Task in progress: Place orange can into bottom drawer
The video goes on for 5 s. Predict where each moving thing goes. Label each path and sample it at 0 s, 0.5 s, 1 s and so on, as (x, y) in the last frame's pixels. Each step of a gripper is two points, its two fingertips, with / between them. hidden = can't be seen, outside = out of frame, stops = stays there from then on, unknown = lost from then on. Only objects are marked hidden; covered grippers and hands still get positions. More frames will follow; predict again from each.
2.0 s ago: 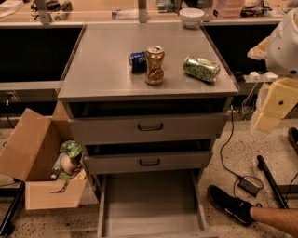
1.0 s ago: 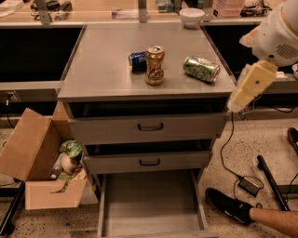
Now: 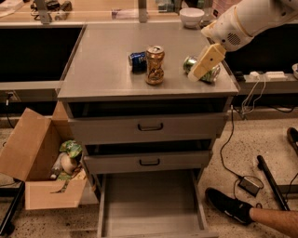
orange can: (155, 66) (155, 66) (155, 66) (155, 66) (155, 66) (155, 66) (155, 66) (153, 66) (151, 67) (149, 69) (149, 70)
robot gripper: (192, 79)/(192, 69) (183, 77)/(183, 68) (174, 76)/(174, 67) (166, 75)/(166, 65) (158, 73)/(160, 63) (157, 74)/(159, 65) (154, 71)/(156, 61) (151, 68)/(152, 60) (149, 69)/(150, 61) (148, 72)/(149, 63) (148, 73)/(149, 64)

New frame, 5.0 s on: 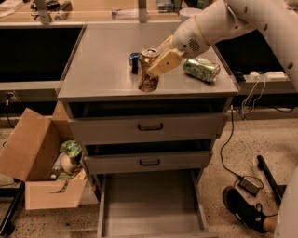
orange can: (149, 70) (143, 85) (136, 108) (135, 120) (134, 128) (145, 159) (156, 182) (156, 188) (159, 189) (162, 192) (164, 197)
robot gripper: (148, 73)/(149, 64) (144, 90)/(144, 80) (137, 115)/(137, 102) (137, 128)/(136, 114) (136, 135)/(135, 122) (145, 166)/(145, 153) (155, 187)/(154, 177) (155, 193)/(155, 183) (158, 195)/(158, 184) (161, 197)/(161, 188) (162, 201)/(162, 192)

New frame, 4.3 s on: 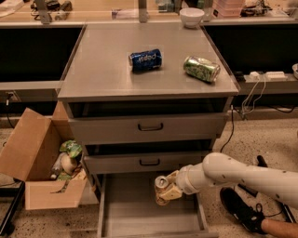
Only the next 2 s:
orange can: (162, 191) (163, 195) (165, 200) (166, 204) (168, 208)
robot gripper: (160, 196)/(160, 186) (161, 200)/(161, 191) (163, 204)/(163, 196) (164, 208)/(164, 200) (164, 212)/(165, 204)

